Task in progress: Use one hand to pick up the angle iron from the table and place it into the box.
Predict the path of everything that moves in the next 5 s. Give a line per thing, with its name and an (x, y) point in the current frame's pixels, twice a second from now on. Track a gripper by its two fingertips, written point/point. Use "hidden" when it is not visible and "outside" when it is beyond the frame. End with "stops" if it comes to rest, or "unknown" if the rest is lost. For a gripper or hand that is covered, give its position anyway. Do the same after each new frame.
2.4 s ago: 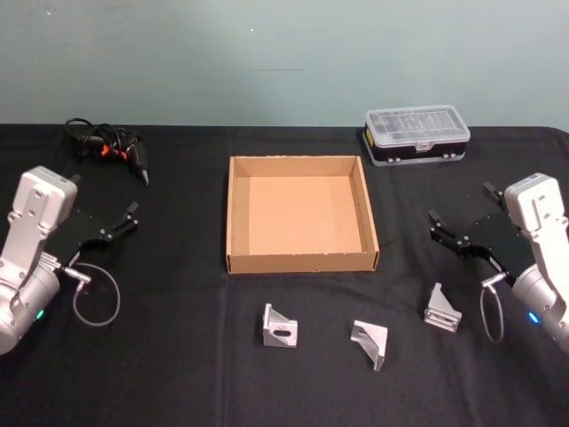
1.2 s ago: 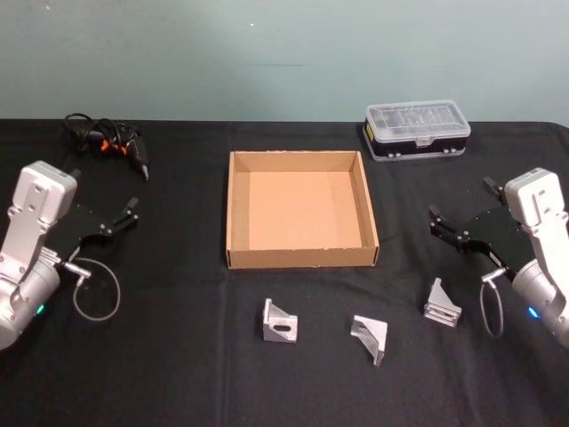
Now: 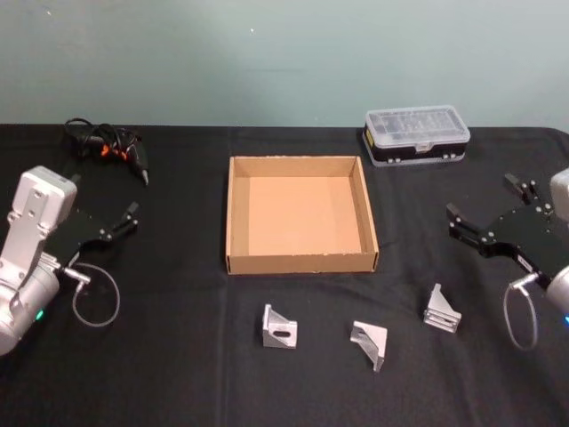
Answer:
silver angle bracket: (442, 307) (442, 307) (442, 307) (442, 307) (442, 307) (442, 307) (442, 307) (442, 307) (441, 310) (415, 276) (383, 232)
robot's right gripper: (453, 206)/(508, 177) (461, 248)/(510, 212) (459, 319)/(498, 279) (458, 337)/(495, 297) (447, 339)/(482, 300) (438, 335)/(473, 296) (434, 333)/(465, 297) (444, 322)/(460, 304) (450, 316)/(454, 311) (450, 295)/(454, 290) (409, 230)/(414, 225)

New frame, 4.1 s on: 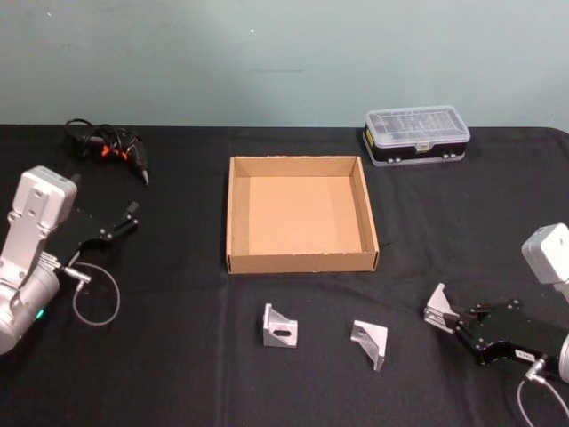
silver angle bracket: (441, 310) (409, 267) (376, 223) (347, 186) (340, 199) (337, 212) (336, 217) (340, 230) stops
robot's right gripper: (450, 316)/(454, 311) (449, 282)/(454, 277) (395, 221)/(400, 217) (353, 197)/(358, 192) (344, 208)/(349, 204) (341, 216)/(345, 212) (341, 222)/(345, 218) (338, 222)/(351, 210) (340, 214)/(371, 186) (370, 245)/(406, 203) (379, 312)/(406, 261)

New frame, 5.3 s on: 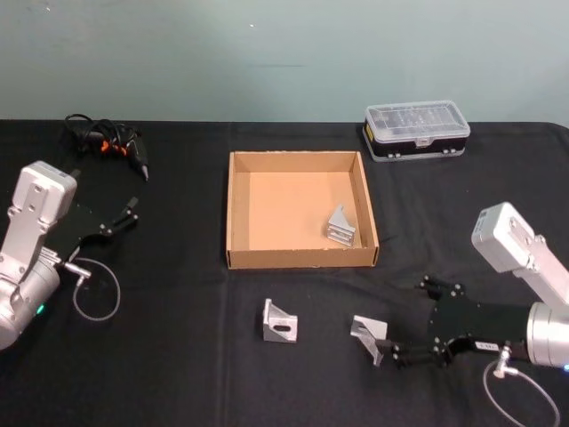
silver angle bracket: (371, 338) (371, 338) (371, 338) (371, 338) (371, 338) (371, 338) (370, 336) (373, 286) (331, 226) (314, 212) (304, 210)
robot's right gripper: (382, 347)/(404, 293) (389, 370)/(406, 314) (388, 369)/(403, 315) (381, 369)/(396, 315) (371, 368)/(385, 314) (371, 363)/(383, 320) (373, 356)/(381, 327) (374, 305)/(385, 276) (329, 236)/(345, 211) (296, 217)/(312, 195) (290, 223)/(306, 203)

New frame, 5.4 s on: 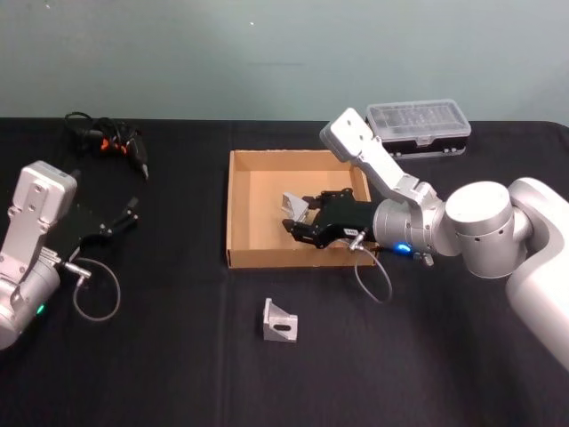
silver angle bracket: (295, 209) (296, 215) (298, 221) stops
robot's right gripper: (289, 226)/(305, 206) (288, 232)/(306, 210) (289, 223)/(321, 187) (297, 230)/(328, 186) (288, 295)/(307, 239) (286, 343)/(298, 285) (279, 346)/(292, 290) (268, 346)/(281, 292) (259, 348)/(272, 294) (256, 347)/(268, 293) (258, 337)/(267, 302)

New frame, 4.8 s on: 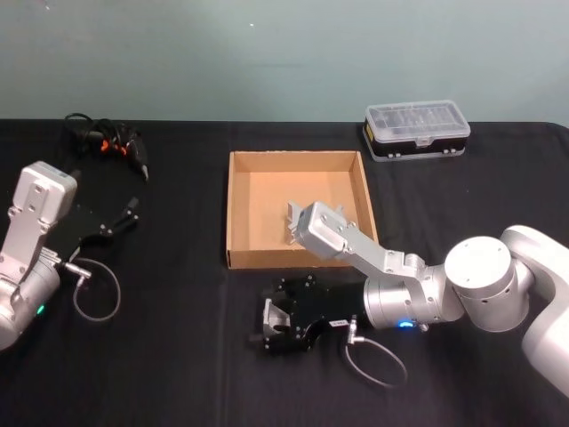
silver angle bracket: (279, 325) (279, 325) (285, 271) (283, 226) (273, 208) (267, 209) (263, 211) (262, 217) (264, 227) (265, 234) (265, 232)
robot's right gripper: (256, 342)/(267, 298) (260, 332)/(266, 307) (261, 291)/(270, 266) (264, 226)/(277, 204) (254, 213)/(267, 194) (251, 217)/(264, 199) (246, 219)/(258, 201) (247, 221)/(259, 203) (246, 229)/(259, 209) (242, 231)/(268, 195) (248, 211)/(278, 172)

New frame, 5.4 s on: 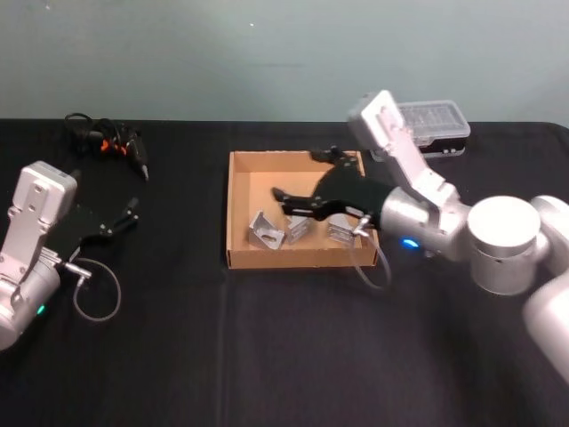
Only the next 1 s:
robot's right gripper: (279, 195)/(315, 156) (346, 186)/(390, 150) (377, 197)/(425, 165)

